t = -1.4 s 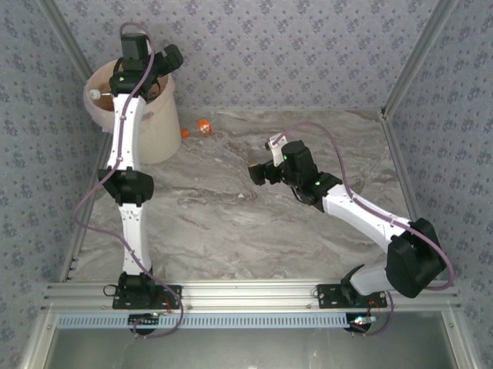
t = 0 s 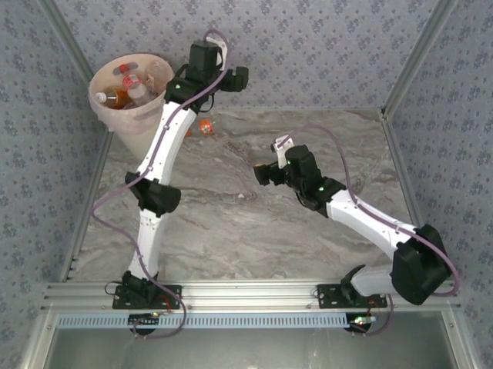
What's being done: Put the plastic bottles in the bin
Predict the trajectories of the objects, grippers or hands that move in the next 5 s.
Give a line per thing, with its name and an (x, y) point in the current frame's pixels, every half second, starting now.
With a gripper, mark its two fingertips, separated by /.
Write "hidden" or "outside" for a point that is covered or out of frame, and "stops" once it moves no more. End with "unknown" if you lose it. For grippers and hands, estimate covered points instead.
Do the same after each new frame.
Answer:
clear plastic bottle with orange label and cap: (204, 128) (204, 128) (205, 128) (209, 133) (215, 153) (213, 150) (213, 148) (211, 148) (204, 150) (186, 140) (154, 109)
robot's left gripper: (218, 66)/(245, 70) (218, 94)/(241, 98) (200, 108)/(222, 108) (208, 122)/(228, 122) (216, 148)/(237, 149) (214, 141)/(229, 157) (220, 139)/(229, 156) (219, 146)/(225, 157) (209, 149)/(218, 156) (202, 130)/(213, 133) (152, 56)/(167, 61)
robot's right gripper: (260, 162)/(287, 152) (277, 155)/(306, 150) (277, 156)/(305, 152) (276, 155)/(305, 151) (276, 155)/(305, 150) (276, 153)/(305, 149) (277, 152)/(306, 149) (277, 153)/(306, 149) (279, 152)/(307, 149) (277, 149)/(306, 145) (276, 147)/(305, 144)

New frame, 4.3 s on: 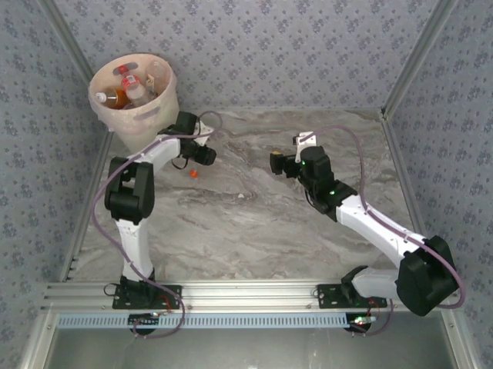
clear plastic bottle with orange label and cap: (199, 153) (167, 122) (135, 90) (122, 77) (117, 90) (115, 92) stops
robot's left gripper: (207, 152)/(216, 156) (178, 77)/(193, 81) (128, 60)/(144, 64) (119, 67)/(134, 68) (104, 75)/(128, 71) (100, 70)/(128, 62) (137, 90)/(164, 85) (125, 151)/(152, 141) (117, 197)/(142, 184) (138, 184)/(163, 180) (138, 179)/(164, 175)
robot's right gripper: (278, 150)/(307, 147) (276, 147)/(305, 144) (276, 147)/(305, 144) (275, 152)/(303, 150) (277, 153)/(305, 150) (278, 154)/(306, 151) (294, 147)/(323, 146) (331, 150)/(360, 157) (348, 165)/(375, 174) (340, 169)/(367, 175) (334, 179)/(360, 183)

